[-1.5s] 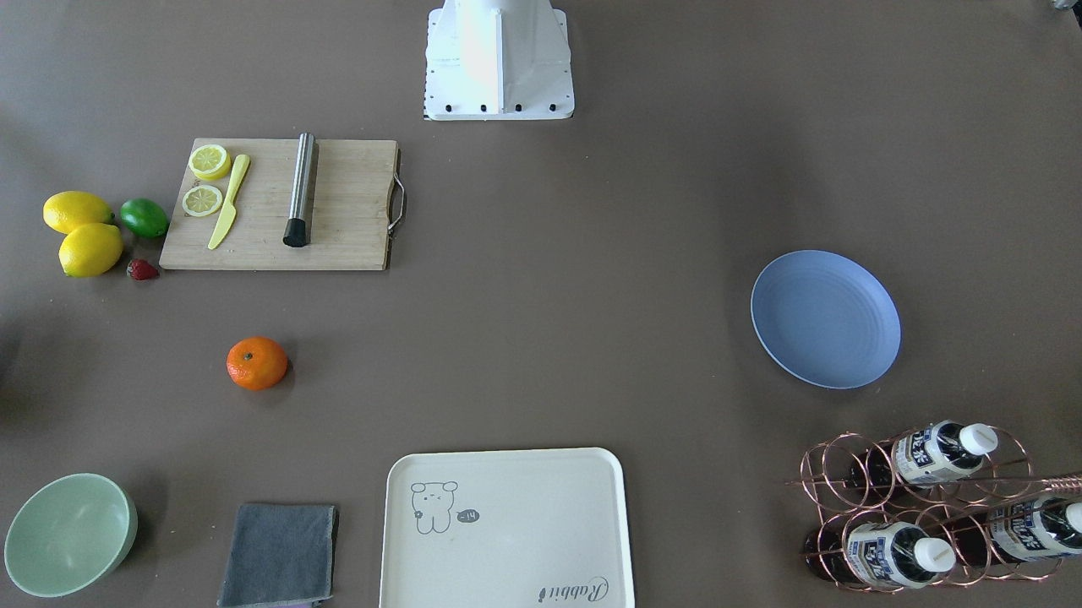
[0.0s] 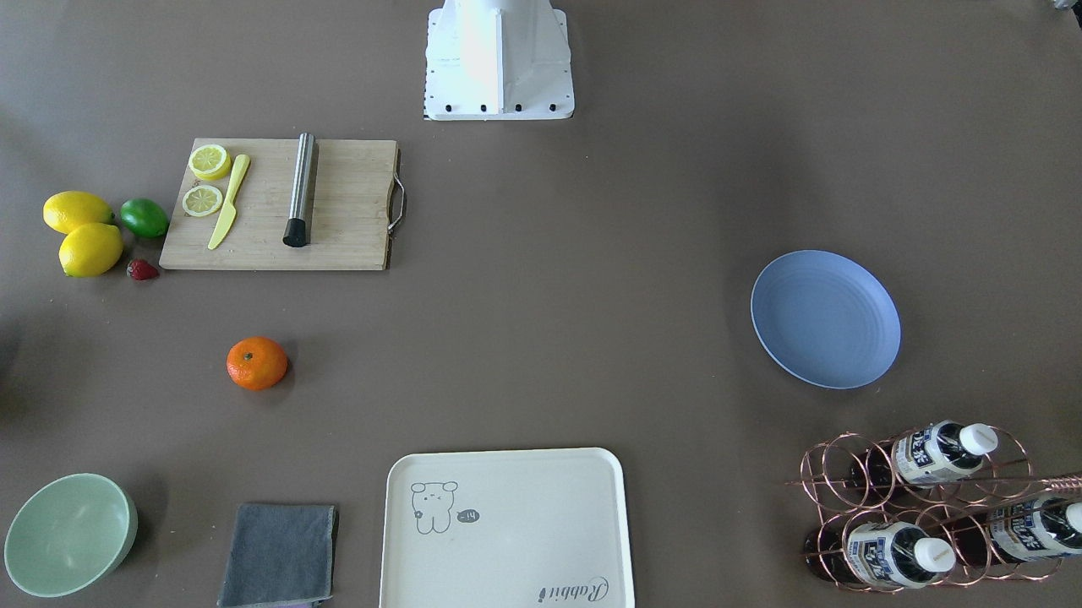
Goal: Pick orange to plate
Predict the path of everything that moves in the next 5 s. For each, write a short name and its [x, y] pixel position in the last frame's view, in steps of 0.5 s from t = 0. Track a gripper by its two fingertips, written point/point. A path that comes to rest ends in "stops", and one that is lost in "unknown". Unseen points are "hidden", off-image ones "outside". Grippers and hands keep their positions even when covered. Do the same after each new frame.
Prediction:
robot's left gripper: outside outside outside outside outside outside outside outside outside outside [1021, 315]/[965, 306]

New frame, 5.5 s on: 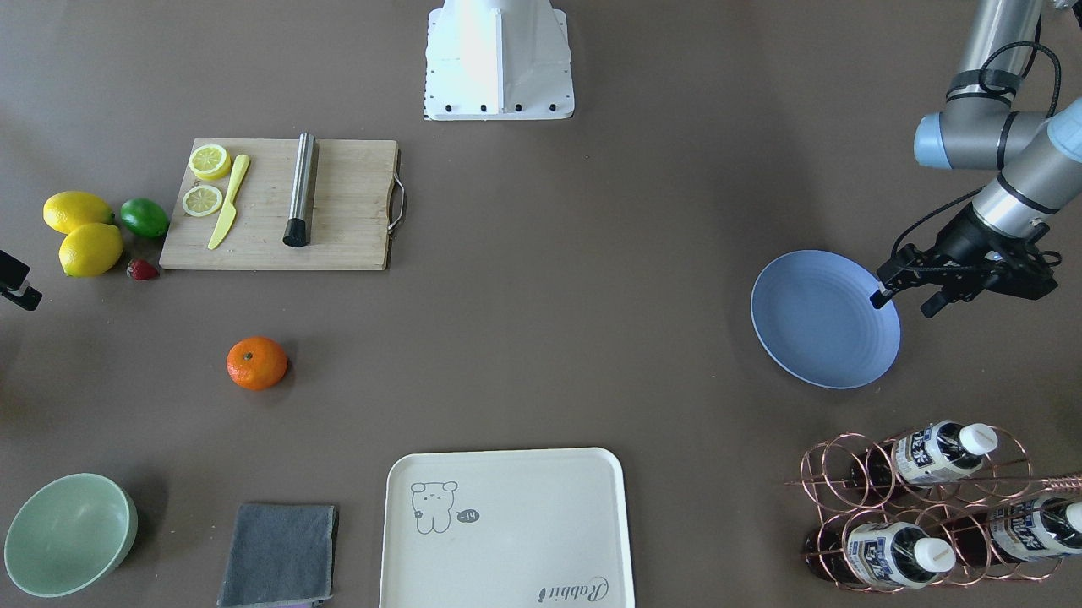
blue plate: [825, 319] [818, 316] [810, 312] [803, 309] [797, 295] [679, 297] [557, 283] [508, 284] [489, 291] stops
robot's left gripper: [925, 313]/[876, 304] [911, 314]/[865, 306] [872, 314]/[852, 311] [866, 307]/[861, 307] [874, 292]/[871, 291] [758, 288]/[754, 288] [623, 274]/[620, 274] [561, 267]/[558, 267] [557, 271]/[543, 272] [574, 264]/[526, 267] [574, 265]/[527, 267]
robot's right gripper: [34, 303]/outside [57, 303]/outside [61, 306]/outside [61, 305]/outside [70, 307]/[2, 308] [136, 321]/[66, 321] [236, 332]/[169, 332] [264, 348]/[197, 348] [272, 357]/[206, 357] [288, 352]/[224, 354] [288, 357]/[224, 358]

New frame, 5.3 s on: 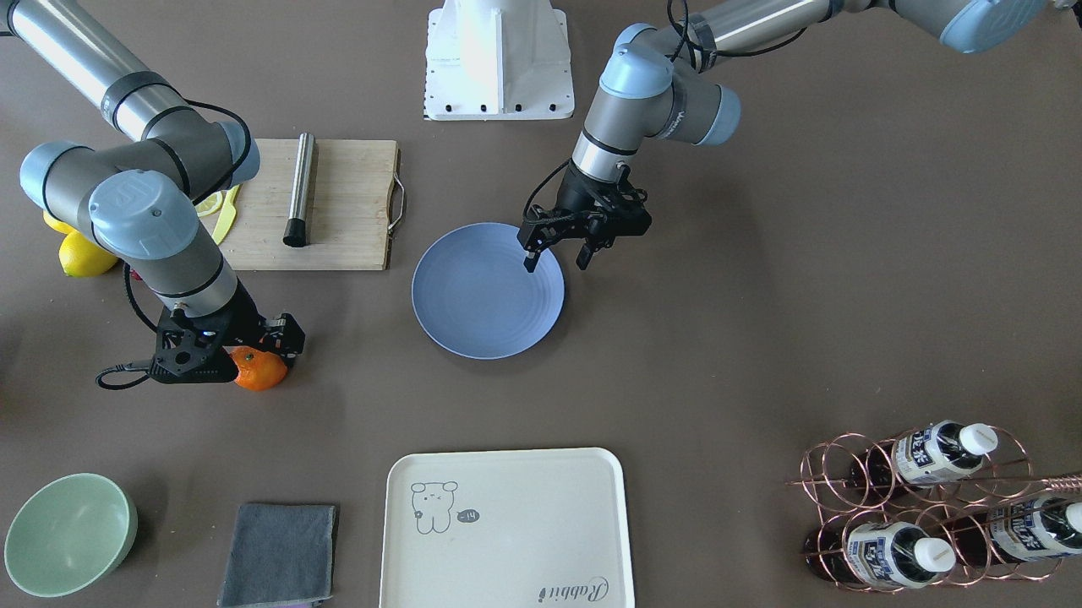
orange: [257, 363] [290, 356] [323, 349] [386, 321] [474, 274] [483, 270] [481, 273] stops
robot's left gripper: [578, 267]/[529, 270] [595, 279]/[544, 279] [704, 299]/[643, 296] [842, 292]/[773, 288] [915, 278]/[848, 281] [957, 272]/[889, 276] [966, 269]/[899, 273] [992, 265]/[924, 268] outside outside outside
robot's right gripper: [290, 363]/[228, 364] [297, 365]/[246, 368] [347, 350]/[296, 354] [461, 304]/[412, 307] [504, 271]/[458, 276] [506, 272]/[461, 276] [506, 280]/[452, 284] [499, 287]/[434, 291] [297, 286]/[213, 291] outside outside

